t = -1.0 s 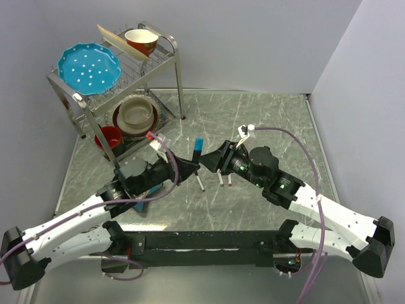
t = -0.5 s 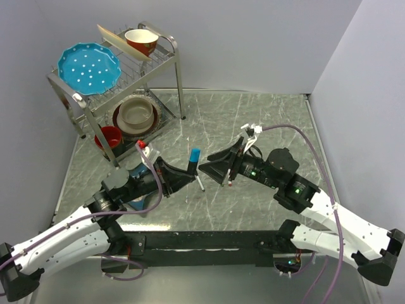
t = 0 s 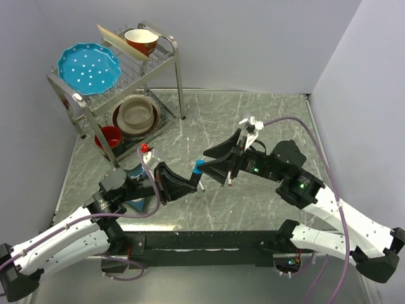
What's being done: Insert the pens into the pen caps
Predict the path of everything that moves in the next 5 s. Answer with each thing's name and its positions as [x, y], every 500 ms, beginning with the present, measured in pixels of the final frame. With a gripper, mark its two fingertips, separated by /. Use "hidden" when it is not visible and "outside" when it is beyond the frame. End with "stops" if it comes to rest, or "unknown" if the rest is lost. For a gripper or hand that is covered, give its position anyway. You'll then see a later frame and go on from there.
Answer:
black highlighter with blue cap: [196, 174] [198, 177] [201, 178] [205, 179] [206, 180] [205, 182] [202, 182] [200, 180] [198, 173] [193, 157] [189, 140]
robot's left gripper: [197, 186]/[197, 187] [198, 189]/[198, 190] [200, 189]/[200, 190] [206, 189]/[206, 189] [206, 191]/[207, 191] [204, 191]/[204, 192] [201, 191]/[202, 192] [199, 188]/[200, 189] [198, 184]/[198, 185] [198, 181]/[198, 181] [193, 151]/[193, 152]
robot's right gripper: [198, 165]/[203, 152] [196, 168]/[198, 161] [198, 167]/[199, 165] [202, 167]/[203, 165] [201, 170]/[202, 168] [201, 172]/[202, 170] [199, 173]/[200, 171] [197, 171]/[198, 169] [196, 168]/[197, 166] [197, 163]/[198, 162] [204, 160]/[211, 157]

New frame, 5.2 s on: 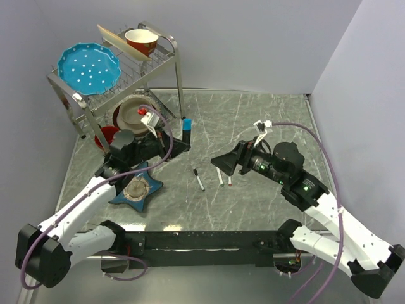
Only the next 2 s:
black highlighter with blue cap: [187, 133] [203, 162] [208, 172] [211, 173] [213, 174]
robot's left gripper: [189, 145]/[189, 145] [205, 174]/[205, 174] [207, 178]/[210, 177] [198, 160]/[217, 156] [174, 148]/[191, 155]
robot's right gripper: [212, 158]/[224, 154] [221, 164]/[239, 165] [232, 166]/[250, 168] [234, 166]/[253, 168] [237, 157]/[254, 159]

